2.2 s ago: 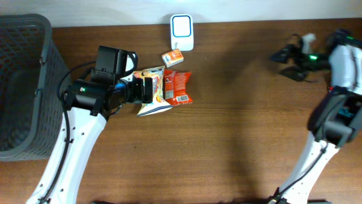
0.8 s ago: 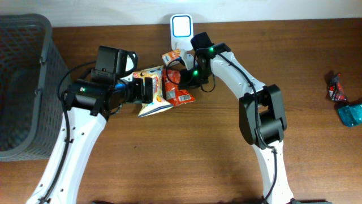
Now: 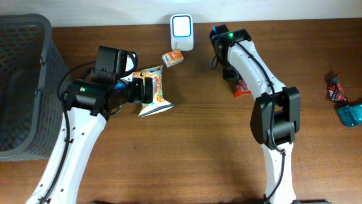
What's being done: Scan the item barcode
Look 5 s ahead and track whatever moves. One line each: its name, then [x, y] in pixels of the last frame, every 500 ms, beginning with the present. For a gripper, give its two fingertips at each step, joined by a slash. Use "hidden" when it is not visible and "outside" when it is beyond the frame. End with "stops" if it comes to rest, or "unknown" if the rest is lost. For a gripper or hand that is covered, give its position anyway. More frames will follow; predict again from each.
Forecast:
red snack packet: [240, 80] [226, 84] [213, 88] [208, 90] stops
pale yellow snack bag: [152, 91] [152, 91] [152, 91] [152, 91] [152, 91] [152, 91] [152, 92] [174, 95] [186, 99] [175, 98] [173, 98]
robot's left gripper: [120, 89]/[150, 89] [120, 89]/[150, 89] [120, 89]/[150, 89] [120, 89]/[150, 89] [133, 82]/[162, 84] [143, 89]/[168, 91] [155, 98]/[155, 98] [180, 89]/[180, 89] [180, 107]/[191, 102] [161, 93]/[173, 89] [119, 103]/[144, 100]
robot's right gripper: [246, 78]/[247, 78] [221, 89]/[229, 87] [203, 88]/[226, 81] [245, 82]/[270, 87] [250, 81]/[274, 88] stops

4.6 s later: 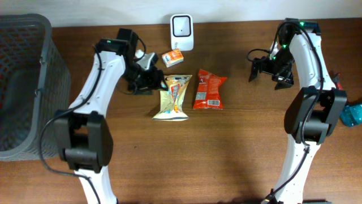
pale yellow snack bag: [173, 98] [173, 98] [173, 98] [173, 98] [174, 97] [175, 97] [162, 95] [141, 88] [138, 83] [154, 88] [134, 93]
robot's left gripper: [151, 94]/[166, 90] [116, 106]/[144, 102] [151, 129]/[169, 116] [154, 119]/[169, 103] [159, 119]/[170, 106] [163, 116]/[168, 110] [158, 107]/[158, 107] [121, 89]/[121, 89] [121, 98]/[121, 98] [160, 108]/[160, 108] [109, 90]/[109, 90]

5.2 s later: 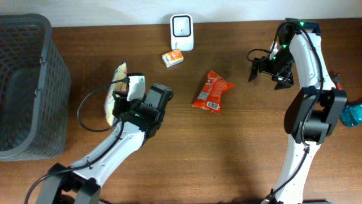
pale yellow snack bag: [117, 94] [120, 91] [115, 98] [116, 101] [126, 100] [137, 99] [144, 97] [144, 99] [147, 102] [160, 104] [172, 107]
robot's left gripper: [114, 94]/[114, 94] [150, 108]/[150, 108] [152, 106]/[152, 106] [96, 97]/[96, 97] [116, 101]/[116, 101] [158, 114]/[164, 117] [146, 83]/[147, 83] [148, 110]/[148, 110] [182, 113]/[182, 113] [144, 86]/[144, 86] [160, 108]/[160, 108]

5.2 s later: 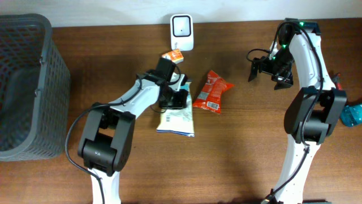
red snack packet: [213, 92] [213, 92] [213, 92] [213, 92] [213, 92] [213, 92] [213, 92] [213, 92] [215, 91] [218, 90] [222, 90]
robot's left gripper: [186, 107]/[186, 107] [175, 105]/[175, 105] [171, 75]/[171, 75] [153, 93]/[153, 93] [135, 106]/[135, 106] [170, 115]/[170, 115] [178, 125]/[178, 125] [188, 119]/[188, 119] [198, 102]/[198, 102] [204, 92]/[204, 92] [216, 98]/[216, 98]

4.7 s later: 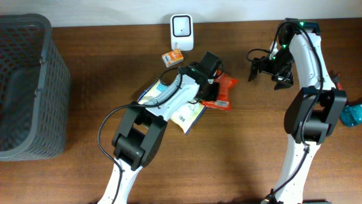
pale yellow snack bag: [172, 106] [172, 106] [172, 106] [174, 99] [175, 96] [175, 96] [175, 96] [175, 96] [175, 96] [175, 96] [181, 100]
robot's left gripper: [211, 96]/[211, 96] [191, 100]/[191, 100] [162, 115]/[162, 115] [176, 122]/[176, 122] [189, 118]/[189, 118] [154, 80]/[162, 80] [130, 93]/[158, 91] [138, 94]/[147, 93] [155, 83]/[155, 83] [158, 93]/[158, 93] [147, 101]/[147, 101]
robot's right gripper: [250, 80]/[273, 88] [250, 81]/[273, 88] [250, 81]/[273, 88] [250, 80]/[273, 88] [250, 80]/[273, 88] [250, 81]/[273, 88] [246, 76]/[268, 85] [245, 63]/[247, 65] [202, 69]/[202, 69] [186, 89]/[186, 89] [196, 104]/[196, 104]

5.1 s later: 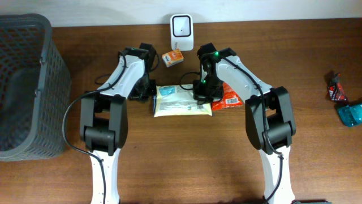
pale yellow snack bag: [183, 100] [185, 100] [185, 100] [185, 100] [185, 99] [182, 99] [180, 100] [182, 99] [183, 99] [184, 99] [148, 75]
robot's left gripper: [143, 102]/[143, 102] [161, 86]/[161, 86] [171, 98]/[171, 98] [155, 89]/[155, 89] [191, 87]/[191, 87] [174, 93]/[174, 93] [167, 95]/[167, 95] [143, 88]/[144, 88] [143, 102]/[166, 96] [163, 102]/[163, 102] [133, 80]/[133, 80]
robot's right gripper: [200, 104]/[200, 104] [203, 93]/[204, 93] [201, 98]/[201, 98] [207, 93]/[207, 93] [223, 82]/[223, 82] [206, 92]/[206, 92] [200, 102]/[201, 102] [206, 101]/[207, 101] [196, 85]/[221, 85] [202, 83]/[227, 82] [200, 79]/[225, 77]

